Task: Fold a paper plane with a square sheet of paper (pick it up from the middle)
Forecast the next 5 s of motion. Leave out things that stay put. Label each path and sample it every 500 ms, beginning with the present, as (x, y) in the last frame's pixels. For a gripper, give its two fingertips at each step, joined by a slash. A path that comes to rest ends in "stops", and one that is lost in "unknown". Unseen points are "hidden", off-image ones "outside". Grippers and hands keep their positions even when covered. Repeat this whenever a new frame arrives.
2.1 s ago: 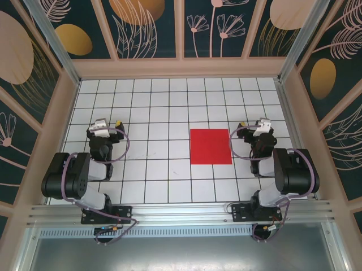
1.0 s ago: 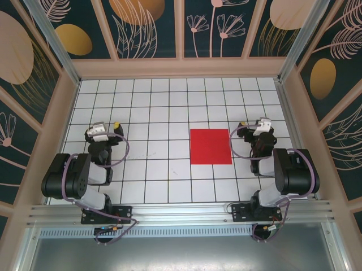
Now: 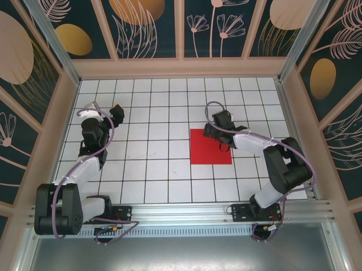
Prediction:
red square paper sheet: (210, 146) (210, 146) (203, 143) (200, 142) (200, 142) (200, 142) (199, 142) (199, 143) (199, 144) (199, 143) (194, 137)
robot's left gripper: (100, 113)/(117, 106) (105, 118)/(121, 110) (107, 119)/(122, 111) (110, 120)/(125, 112) (111, 120)/(126, 113) (112, 121)/(126, 113) (112, 121)/(126, 114) (112, 122)/(126, 114) stops
robot's right gripper: (209, 130)/(226, 134) (206, 138)/(222, 143) (196, 131)/(212, 135) (193, 135)/(212, 133) (191, 138)/(209, 134) (193, 138)/(209, 134) (194, 137)/(209, 133) (192, 139)/(210, 135) (190, 138)/(207, 134) (190, 143)/(207, 138) (193, 139)/(203, 138)

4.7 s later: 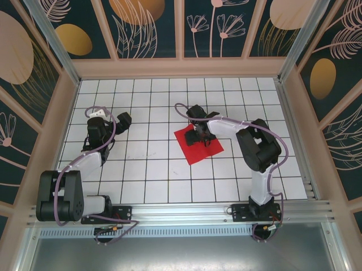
red square paper sheet: (199, 142) (191, 134) (185, 128) (185, 130) (184, 130) (184, 131) (183, 131) (183, 133) (185, 137) (187, 137) (189, 137)
robot's left gripper: (112, 123)/(127, 115) (119, 124)/(130, 117) (139, 127)/(146, 120) (164, 132)/(169, 126) (171, 130)/(174, 125) (173, 127)/(174, 124) (173, 125)/(174, 123) (173, 126)/(173, 126) (174, 128)/(175, 127) (178, 128)/(178, 128) (180, 129)/(180, 129)
robot's right gripper: (191, 142)/(206, 138) (188, 133)/(192, 133) (184, 126)/(187, 127) (184, 126)/(187, 128) (182, 125)/(185, 127) (183, 127)/(186, 129) (184, 127)/(186, 130) (184, 130)/(187, 133) (186, 135)/(191, 139) (190, 134)/(200, 139) (190, 134)/(199, 137)

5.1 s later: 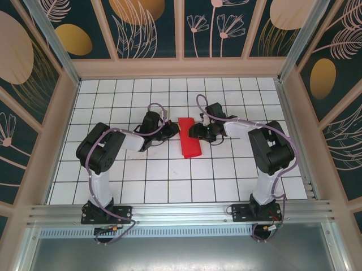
robot's left gripper: (180, 129)/(180, 129) (176, 132)/(180, 129) (172, 130)/(178, 127) (174, 130)/(179, 127) (176, 131)/(181, 128) (178, 131)/(182, 128) stops

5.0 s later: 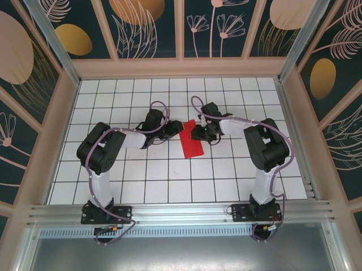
robot's right gripper: (193, 139)/(200, 139) (193, 139)/(200, 139) (193, 139)/(200, 139) (193, 139)/(200, 139) (194, 132)/(203, 134) (189, 136)/(194, 137) (189, 131)/(195, 132) (188, 139)/(193, 139) stops

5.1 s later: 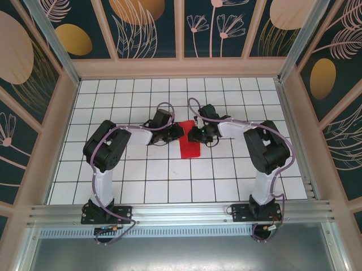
robot's right gripper: (189, 140)/(194, 140) (193, 134)/(201, 135) (193, 137)/(200, 138) (193, 137)/(201, 138) (194, 137)/(201, 138) (193, 137)/(201, 138) (194, 137)/(201, 138) (193, 137)/(201, 138) (193, 137)/(201, 138) (193, 137)/(201, 138) (193, 133)/(201, 134)

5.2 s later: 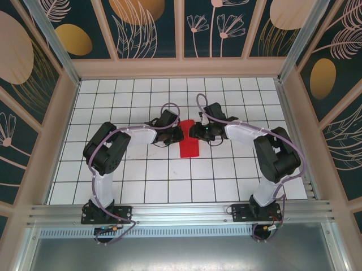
robot's left gripper: (180, 138)/(181, 137) (180, 138)/(181, 138) (180, 138)/(181, 137) (180, 138)/(181, 137) (180, 138)/(181, 137) (180, 138)/(181, 137) (180, 137)/(181, 137) (180, 137)/(181, 137) (180, 137)/(181, 137) (180, 137)/(181, 136) (182, 126)/(185, 126)
robot's right gripper: (190, 135)/(196, 136) (193, 145)/(196, 146) (194, 151)/(197, 152) (196, 153)/(197, 153) (196, 135)/(197, 135) (194, 131)/(195, 132) (194, 124)/(195, 125) (195, 122)/(196, 123) (192, 123)/(193, 123) (194, 137)/(195, 137) (191, 141)/(192, 141)

